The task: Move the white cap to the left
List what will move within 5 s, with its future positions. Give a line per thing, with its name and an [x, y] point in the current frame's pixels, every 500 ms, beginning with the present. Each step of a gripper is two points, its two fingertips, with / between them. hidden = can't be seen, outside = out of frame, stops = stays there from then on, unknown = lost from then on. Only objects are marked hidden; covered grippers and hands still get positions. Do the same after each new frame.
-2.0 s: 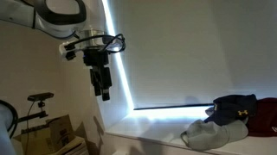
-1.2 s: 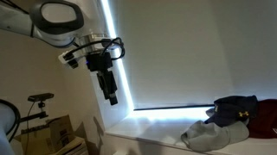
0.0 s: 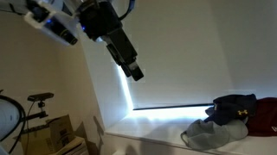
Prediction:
gripper: [140, 78]/[131, 76] [158, 77]/[146, 82] [164, 84]/[151, 88] [188, 100]/[174, 98] [195, 113]/[179, 108] [199, 119]/[185, 111] [210, 128]/[196, 119] [212, 129]/[199, 120] [221, 149]/[206, 137] [222, 138]/[208, 127] [215, 126]/[204, 117]

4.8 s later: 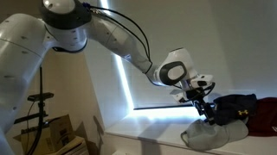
white cap: [213, 135] [213, 135] [213, 135] [213, 135] [213, 135] [213, 135] [213, 135] [213, 125] [204, 105] [189, 95] [175, 91]
black cap with yellow brim: [232, 109] [232, 109] [232, 109] [232, 109] [232, 109] [232, 109] [232, 109] [231, 106] [226, 101] [219, 98] [216, 97]
gripper: [213, 124]/[202, 115] [214, 127]/[203, 119] [211, 133]/[200, 124] [211, 139]/[200, 129] [212, 138]/[202, 128] [213, 140]/[203, 131] [210, 140]/[206, 135] [211, 128]/[211, 128] [199, 88]/[198, 88] [180, 81]/[180, 81] [169, 81]/[169, 81]

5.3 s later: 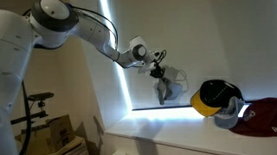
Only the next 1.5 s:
white cap: [168, 90] [155, 95] [147, 102] [139, 103]
gripper: [164, 80]/[163, 80] [151, 85]/[151, 85] [146, 92]/[146, 92] [138, 92]/[138, 93]

